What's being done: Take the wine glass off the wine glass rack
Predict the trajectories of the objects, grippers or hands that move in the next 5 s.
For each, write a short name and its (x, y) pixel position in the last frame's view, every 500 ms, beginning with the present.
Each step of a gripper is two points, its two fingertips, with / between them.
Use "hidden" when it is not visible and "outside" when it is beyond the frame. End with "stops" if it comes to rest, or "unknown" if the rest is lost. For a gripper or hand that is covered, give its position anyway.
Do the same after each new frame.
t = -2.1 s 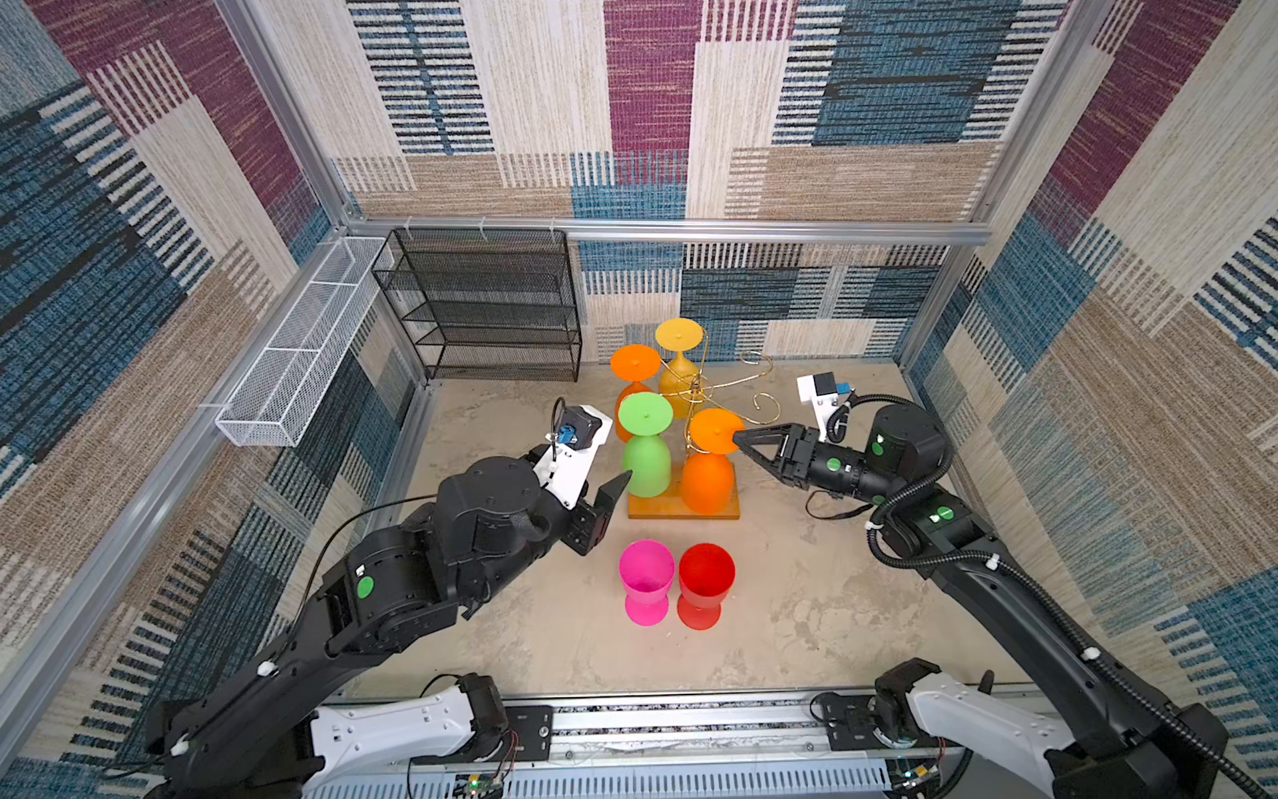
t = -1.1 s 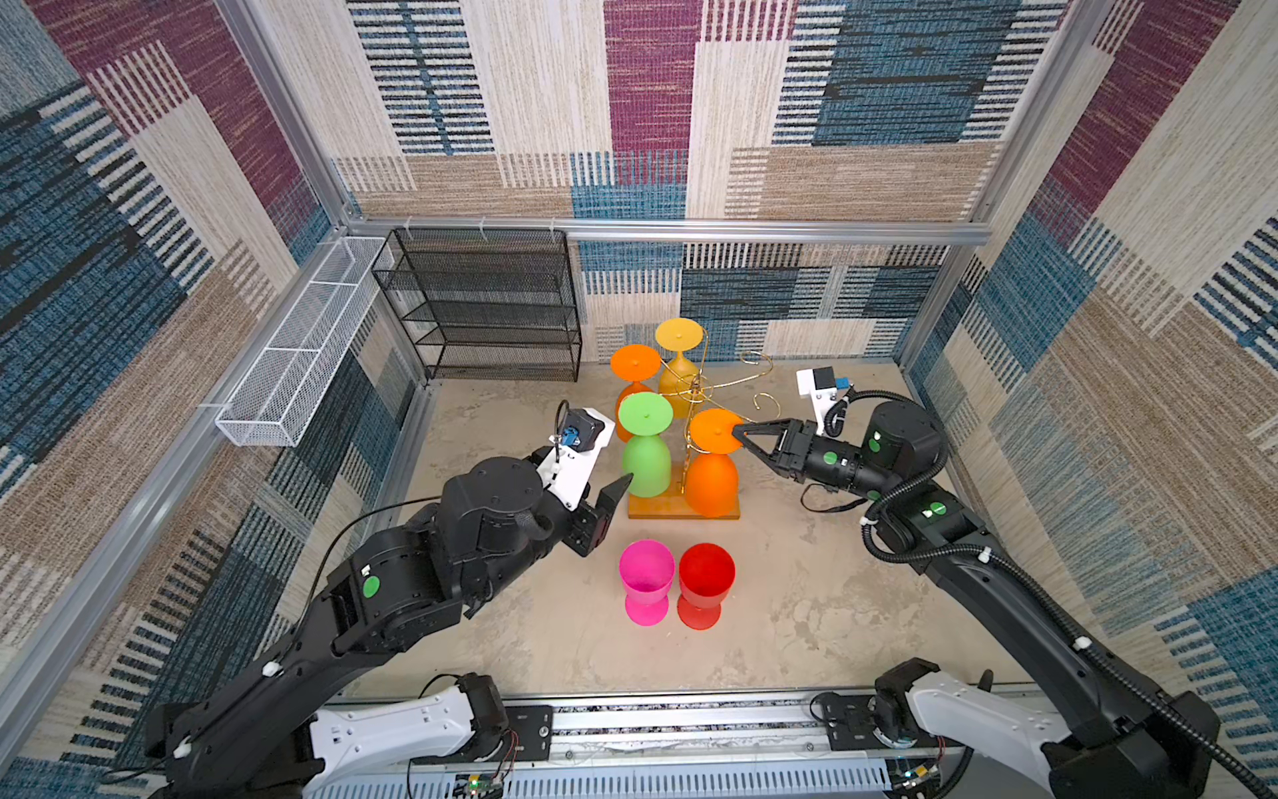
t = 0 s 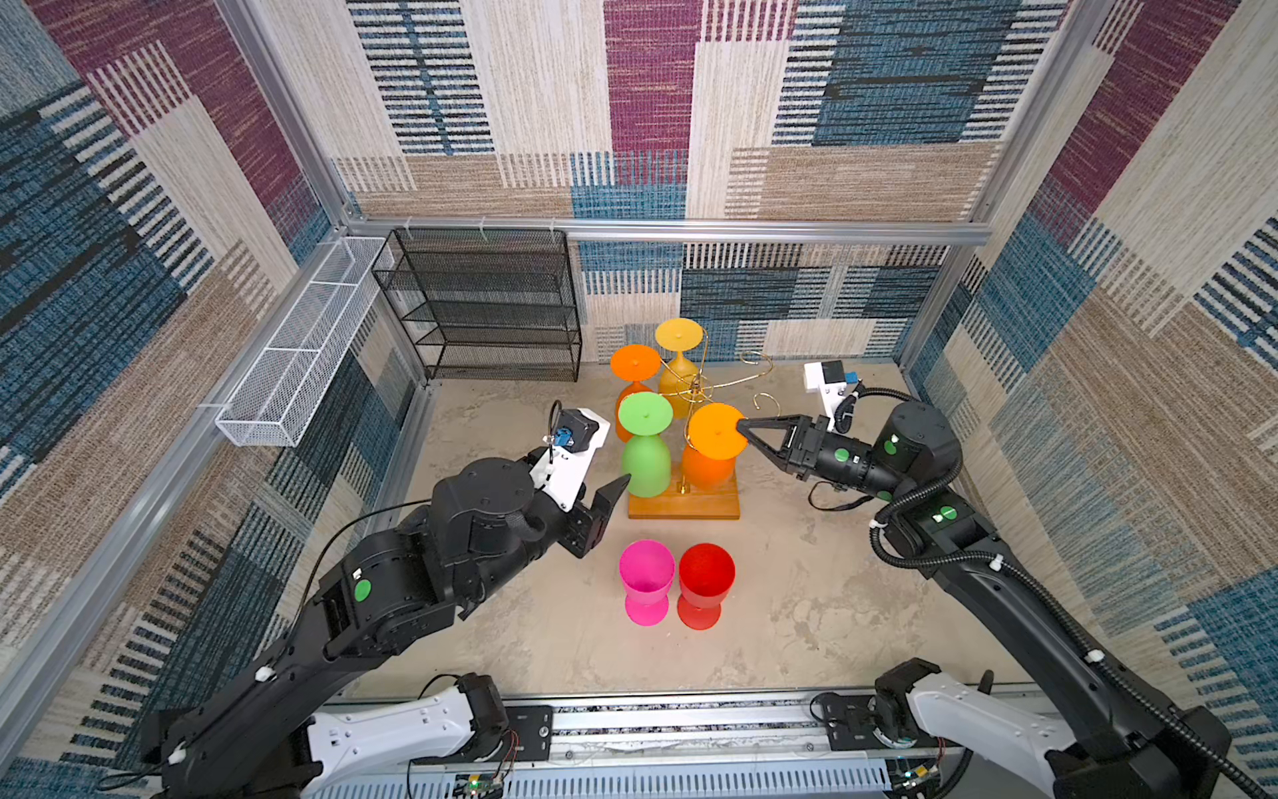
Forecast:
orange wine glass: (711, 447) (708, 452) (700, 451) (699, 442) (704, 437) (709, 435) (724, 440) (745, 455) (793, 426) (802, 384) (761, 374)
robot's left gripper: (592, 452)/(628, 477) (592, 453)/(628, 478) (595, 456)/(630, 481) (591, 458)/(626, 483) (589, 459)/(624, 484) (588, 459)/(623, 484) (588, 459)/(624, 484) (591, 460)/(626, 485) (609, 453)/(643, 478) (647, 418)/(672, 432) (682, 381)/(683, 398)
robot's right gripper: (738, 426)/(738, 427) (733, 429)/(733, 430) (721, 428)/(722, 428) (720, 417)/(720, 418) (725, 408)/(725, 409) (732, 405)/(732, 405) (741, 411)/(741, 412) (766, 428)/(766, 429) (839, 413)/(839, 414) (856, 387)/(856, 387) (840, 394)/(839, 393)

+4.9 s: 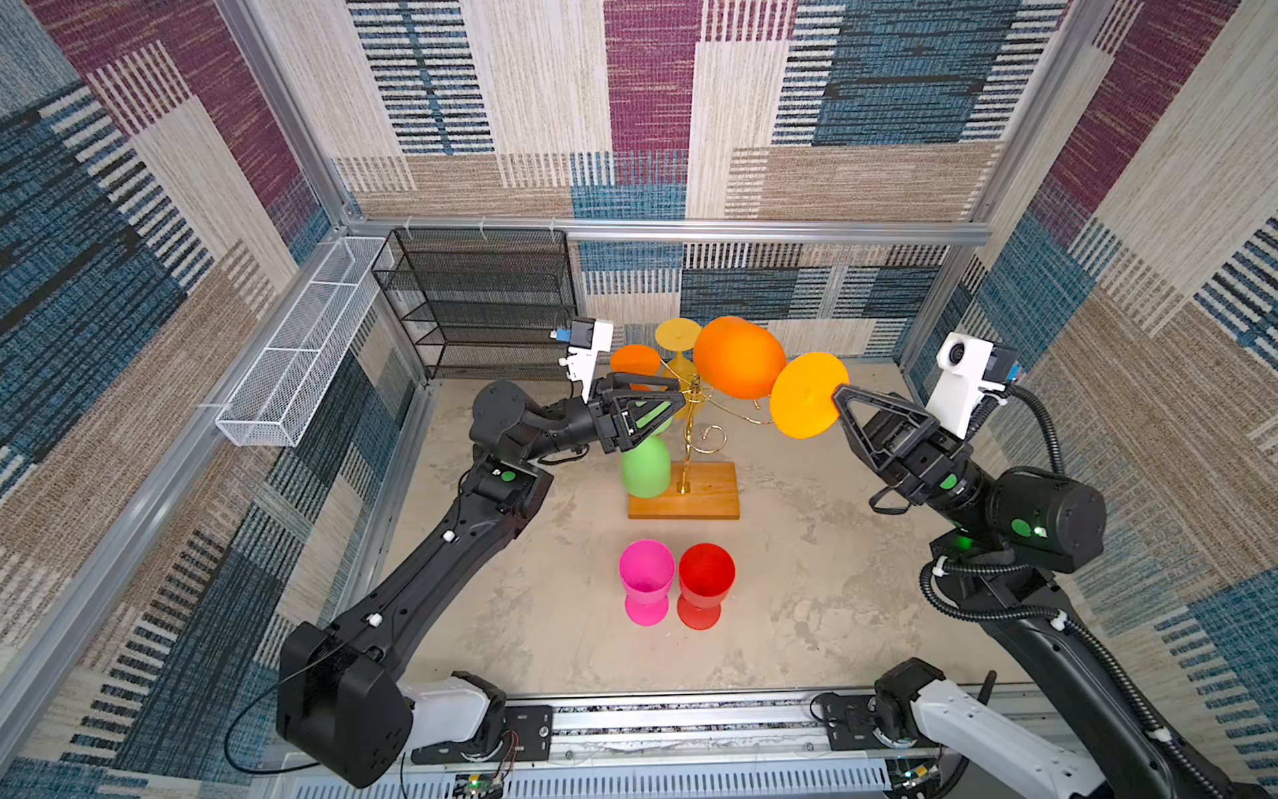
orange wine glass: (765, 372) (747, 384) (728, 391) (718, 397) (716, 398) (693, 381) (619, 374) (516, 446) (560, 536) (590, 557) (593, 555)
robot's left gripper: (679, 384)/(683, 399) (683, 377)/(677, 399) (683, 384)/(675, 400) (682, 390)/(678, 400) (680, 395)/(678, 399) (671, 394)/(670, 396) (580, 377)/(582, 379) (525, 457)/(528, 457) (577, 536)/(579, 536) (602, 550)/(604, 550) (601, 548)/(615, 551)
robot's right gripper: (837, 391)/(836, 391) (830, 405)/(828, 404) (822, 410)/(820, 409) (819, 404)/(817, 404) (844, 406)/(807, 400) (889, 401)/(849, 389) (896, 386)/(901, 392) (872, 388)/(884, 399) (847, 389)/(860, 401) stops

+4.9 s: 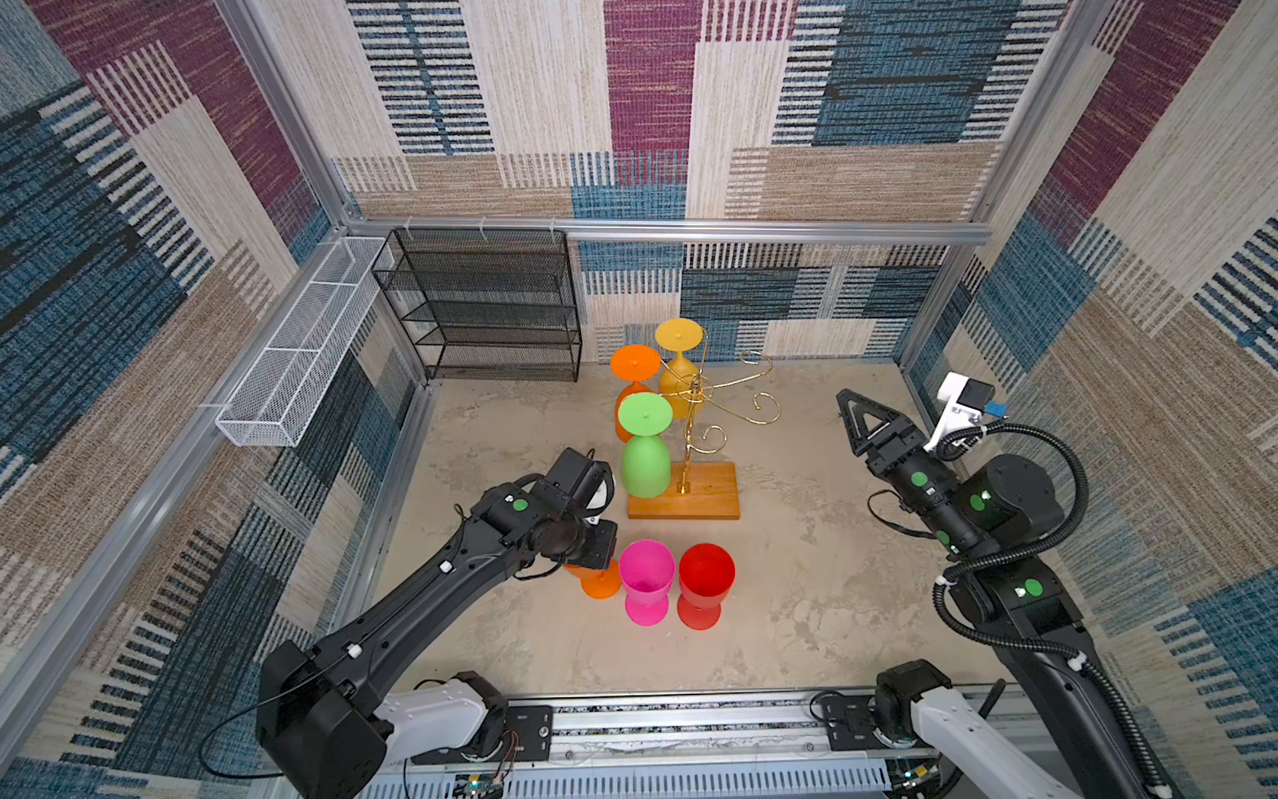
robot's left gripper: (602, 549)/(612, 551) (595, 532)/(620, 537) (620, 468)/(640, 472) (626, 436)/(635, 427) (622, 438)/(629, 427) (630, 438)/(638, 425) (636, 430)/(641, 419) stops

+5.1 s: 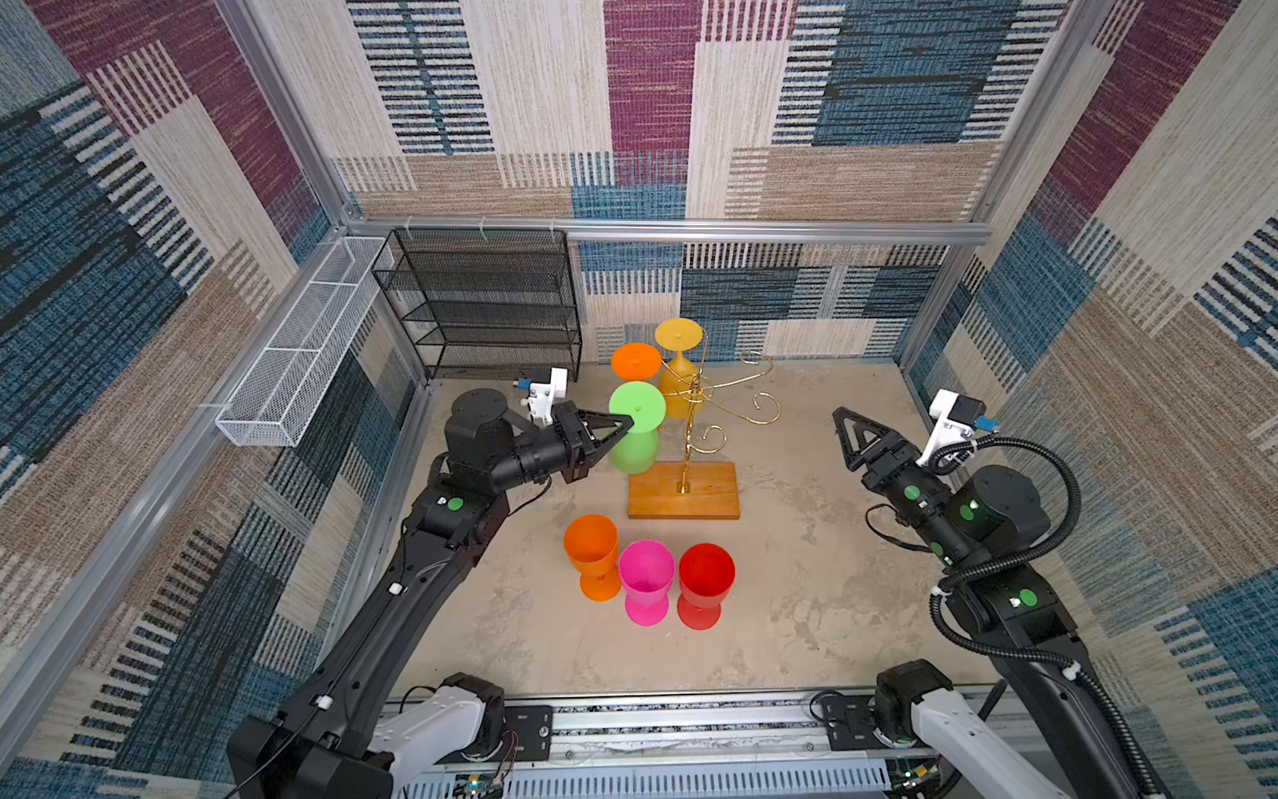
green wine glass: (635, 427) (621, 423) (625, 413) (641, 419) (654, 421) (652, 424) (644, 429) (663, 385) (700, 359) (731, 374) (750, 381)
robot's left gripper: (630, 422)/(631, 420) (618, 417)/(619, 415) (622, 407)/(622, 405) (640, 412)/(641, 410) (649, 418)/(650, 416) (645, 424)/(646, 422) (629, 448)/(629, 447) (618, 411)/(617, 411) (657, 381)/(655, 381) (680, 397)/(678, 397) (700, 399)/(698, 398)
robot's right gripper: (836, 411)/(855, 423) (837, 413)/(855, 424) (836, 414)/(854, 426) (836, 415)/(855, 426) (836, 416)/(854, 428) (835, 416)/(853, 428) (822, 412)/(840, 425) (808, 417)/(818, 417) (804, 415)/(800, 394) (805, 412)/(798, 384) (802, 409)/(794, 386)

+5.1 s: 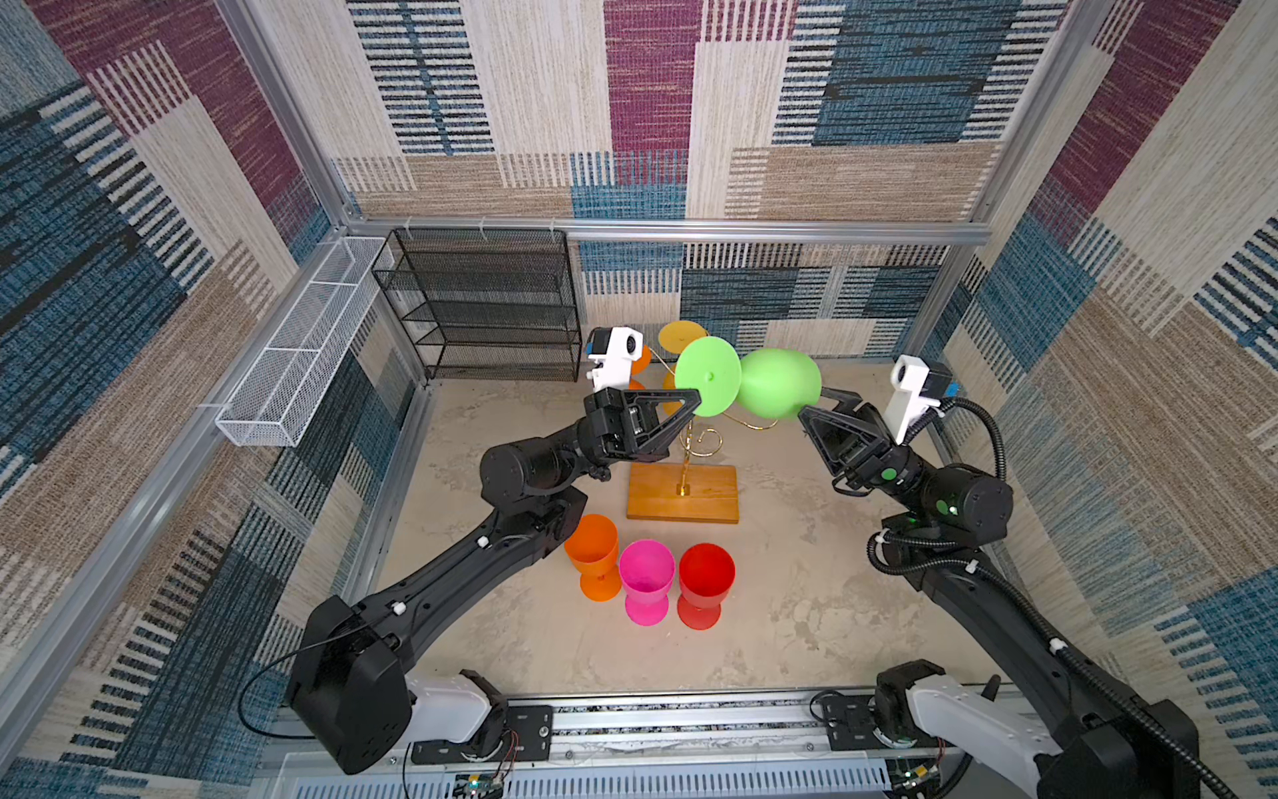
green wine glass: (753, 382) (763, 384) (781, 394) (829, 354) (869, 376) (848, 465) (800, 543) (778, 566) (766, 560) stops
robot's left gripper: (701, 398)/(698, 397) (701, 393)/(699, 392) (701, 379)/(692, 374) (717, 393)/(698, 383) (728, 409)/(720, 406) (690, 434)/(697, 440) (670, 430)/(680, 437) (665, 428)/(675, 435) stops
robot's right gripper: (803, 410)/(796, 388) (807, 419)/(803, 404) (816, 426)/(815, 422) (838, 389)/(837, 388) (922, 357)/(923, 357) (846, 474)/(847, 474) (787, 541)/(788, 541) (766, 560)/(767, 560) (756, 552)/(758, 552) (749, 550)/(755, 549) (741, 545)/(756, 543)

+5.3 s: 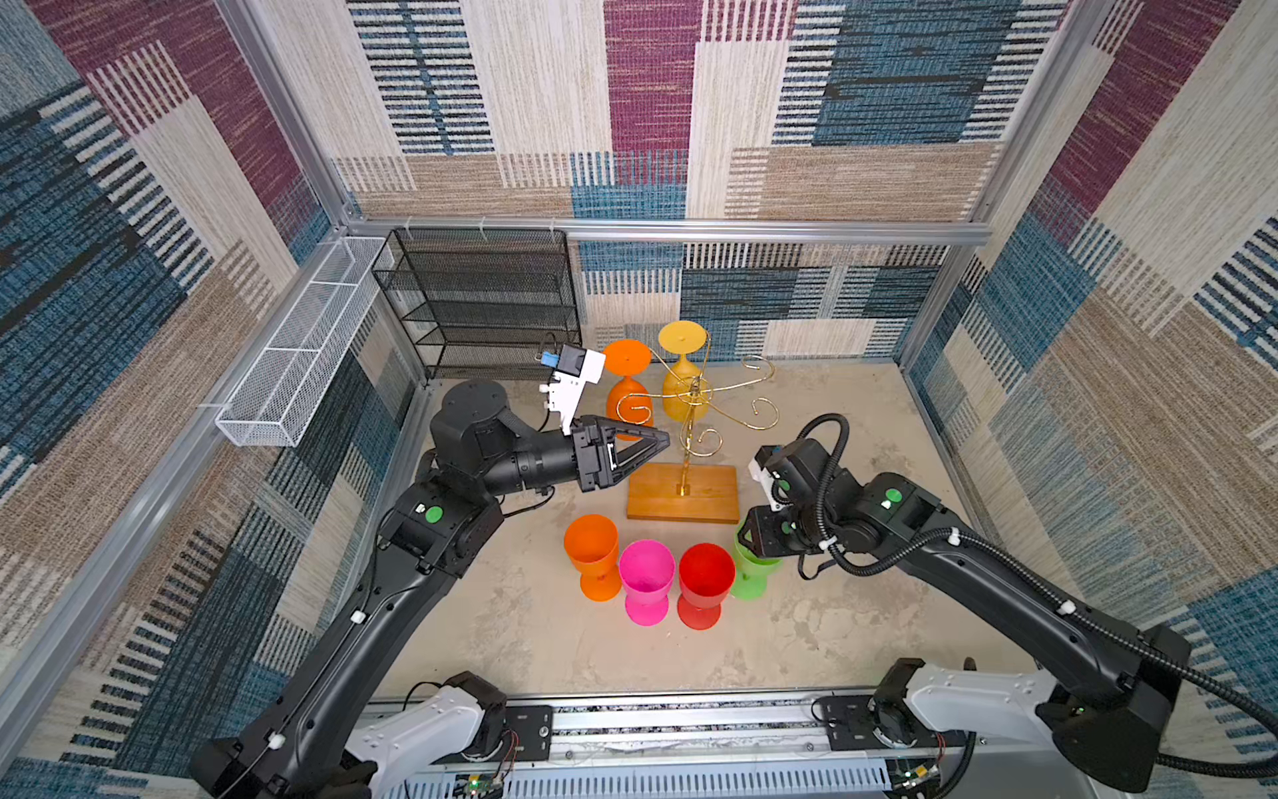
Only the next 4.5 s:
orange wine glass: (627, 392) (627, 392) (627, 392) (627, 392) (626, 390) (624, 384) (622, 375) (625, 366) (634, 363) (645, 368)
robot's left gripper: (657, 433)/(667, 438) (601, 401)/(614, 396) (597, 379)/(606, 365) (606, 366)/(613, 353) (611, 364)/(615, 356) (613, 362)/(614, 360) (611, 358)/(612, 357) (609, 348)/(610, 347) (621, 344)/(622, 343) (633, 353)/(634, 352)
robot's right gripper: (739, 539)/(756, 537) (769, 516)/(791, 517) (816, 498)/(844, 506) stops

